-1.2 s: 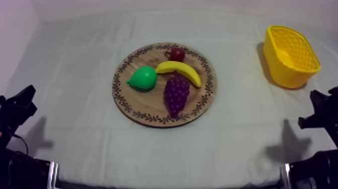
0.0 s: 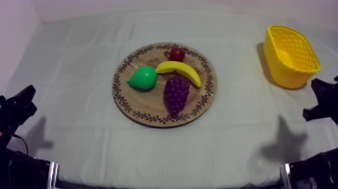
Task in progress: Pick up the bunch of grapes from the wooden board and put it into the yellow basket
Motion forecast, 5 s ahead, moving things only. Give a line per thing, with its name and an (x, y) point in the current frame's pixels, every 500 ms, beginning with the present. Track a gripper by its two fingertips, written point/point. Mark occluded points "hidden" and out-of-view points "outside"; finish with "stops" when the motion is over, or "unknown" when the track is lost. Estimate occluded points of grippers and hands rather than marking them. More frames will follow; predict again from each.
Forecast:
purple bunch of grapes: (176, 94) (176, 94) (176, 94) (176, 94) (176, 94) (176, 94) (176, 94) (176, 94) (176, 94) (177, 94) (194, 72)
robot's right gripper: (317, 85)/(317, 85) (304, 39)/(304, 39) outside outside (187, 15)/(187, 15) (172, 37)/(191, 33) (160, 61)/(203, 47) (163, 84)/(200, 71) (162, 94)/(196, 82) (165, 98)/(190, 88) (175, 81)/(199, 73)

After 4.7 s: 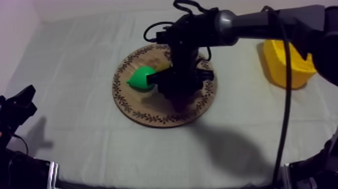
purple bunch of grapes: (180, 90) (204, 60) (268, 14) (293, 29) (301, 44) (290, 53) (288, 58) stops
robot's right gripper: (168, 95)/(190, 87) (191, 64)/(215, 56) (255, 13)/(278, 11) (299, 20)/(319, 20) (292, 42)/(310, 41) (283, 46)/(307, 46) (289, 35)/(315, 36) (313, 32)/(333, 33) (318, 61)/(331, 60) (318, 85)/(319, 85) (313, 94)/(314, 94)

